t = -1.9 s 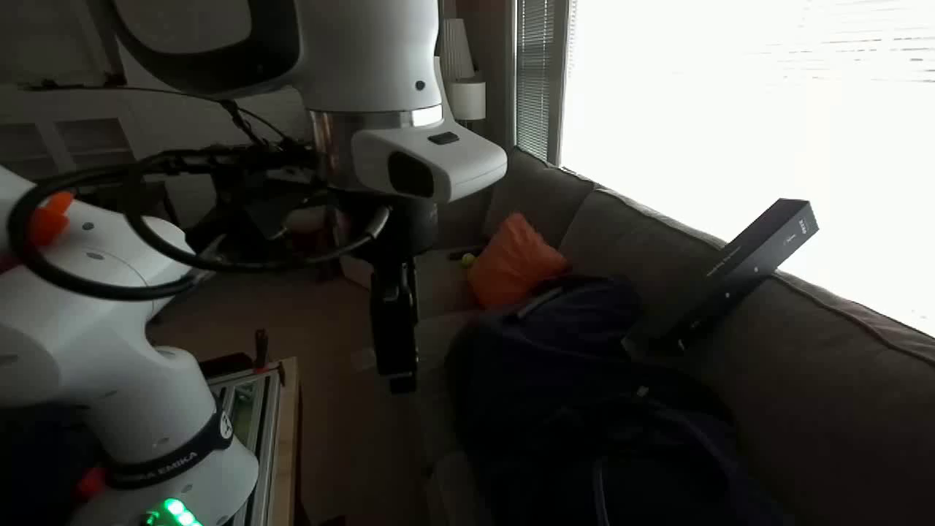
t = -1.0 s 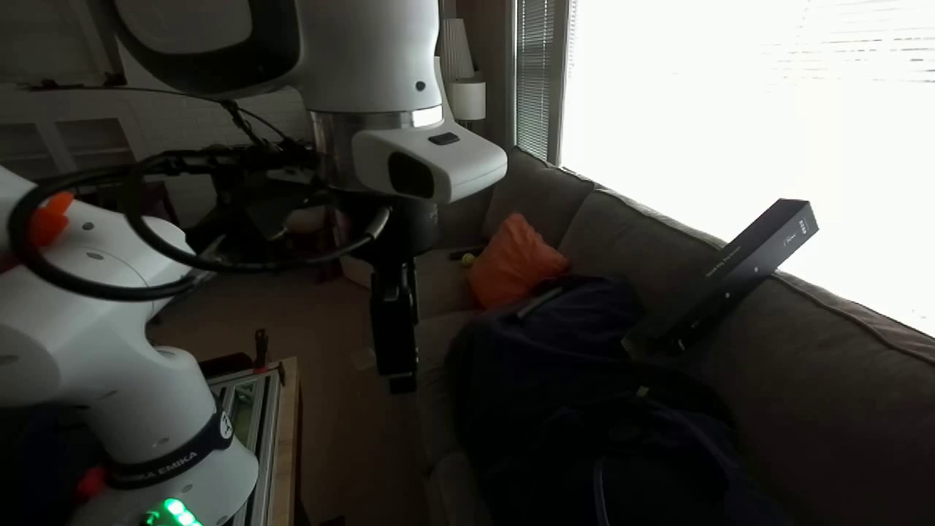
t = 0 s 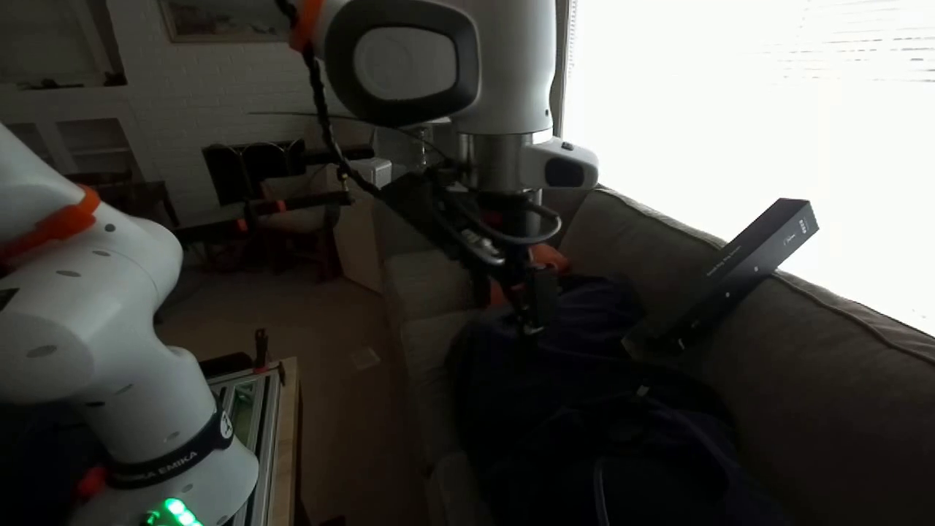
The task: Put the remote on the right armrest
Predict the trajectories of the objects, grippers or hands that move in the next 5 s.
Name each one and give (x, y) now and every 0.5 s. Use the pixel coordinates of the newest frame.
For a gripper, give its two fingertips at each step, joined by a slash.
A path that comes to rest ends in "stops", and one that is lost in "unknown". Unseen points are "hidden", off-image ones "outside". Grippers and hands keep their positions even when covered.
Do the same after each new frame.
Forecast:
gripper: (524, 348)/(482, 309) (578, 287)/(527, 266) (582, 237)/(539, 220) (622, 243)/(586, 225) (635, 247)/(598, 228) (676, 268)/(637, 246) (684, 292)/(646, 272) (675, 290)/(643, 270) (693, 295)/(661, 277) (700, 302)/(669, 285) (699, 305)/(669, 288)

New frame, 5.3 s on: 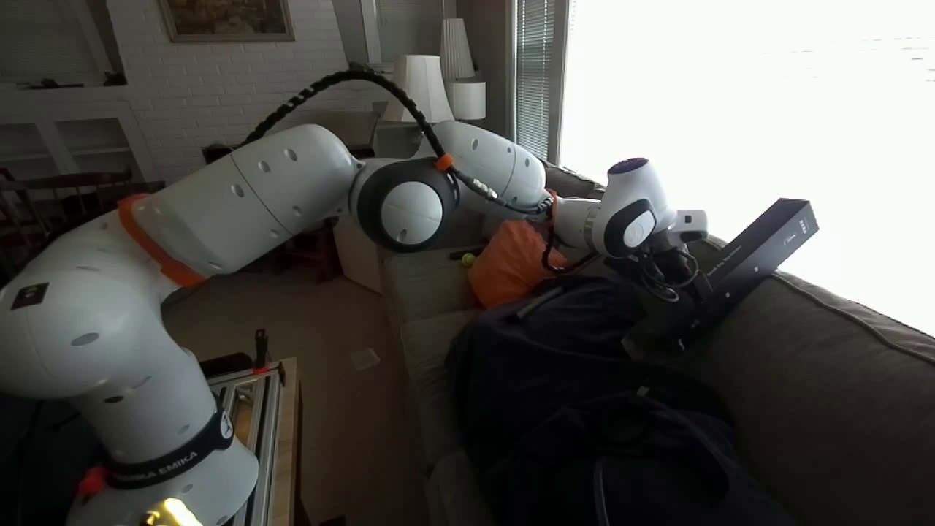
gripper: (699, 306)/(669, 289) (697, 309)/(671, 296) (689, 301)/(681, 296) (689, 270)/(689, 270) (690, 276)/(676, 267) (691, 291)/(663, 274) (691, 303)/(663, 286) (691, 301)/(663, 285) (684, 297)/(657, 282) (693, 299)/(667, 286) (694, 299)/(669, 287)

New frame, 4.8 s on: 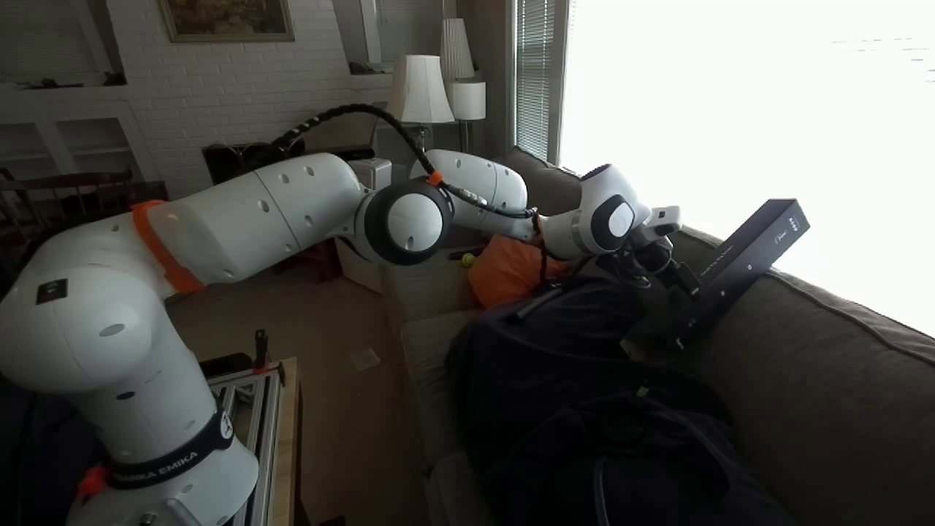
long black box: (717, 281) (717, 281) (717, 280) (719, 267) (737, 250) (777, 287) (795, 323) (802, 390) (782, 437) (799, 443) (856, 431)
gripper: (695, 297)/(669, 285) (696, 305)/(670, 294) (693, 316)/(671, 306) (688, 301)/(670, 292) (700, 264)/(680, 253) (724, 285)/(706, 267) (728, 319)/(720, 294) (731, 366)/(741, 337) (748, 428)/(777, 399) (770, 430)/(806, 402) (856, 435)/(901, 402)

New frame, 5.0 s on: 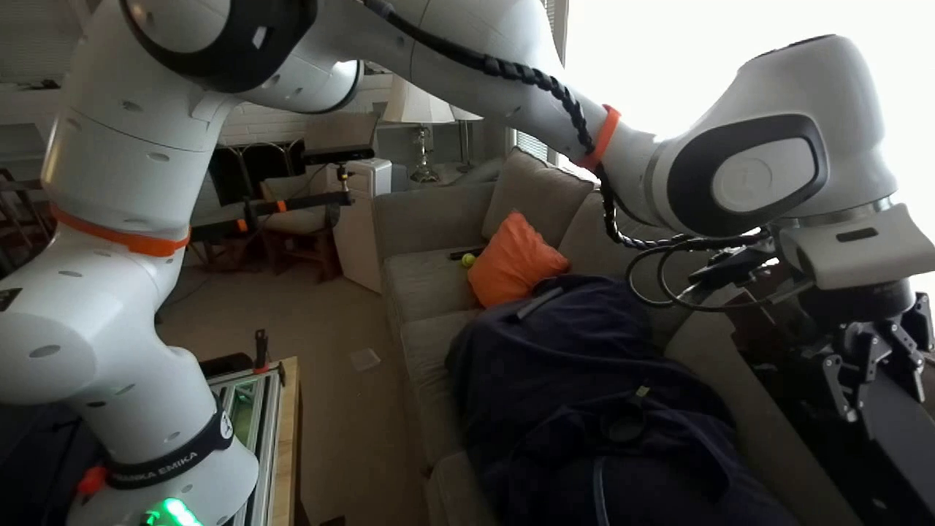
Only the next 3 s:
long black box: (856, 431) (850, 445) (843, 458) (818, 475) (769, 492) (747, 501) (738, 504)
gripper: (856, 435)/(901, 402) (921, 452)/outside (896, 505)/(928, 467) (847, 508)/(869, 475) outside/(805, 504) outside/(835, 484) (834, 361)/(824, 313)

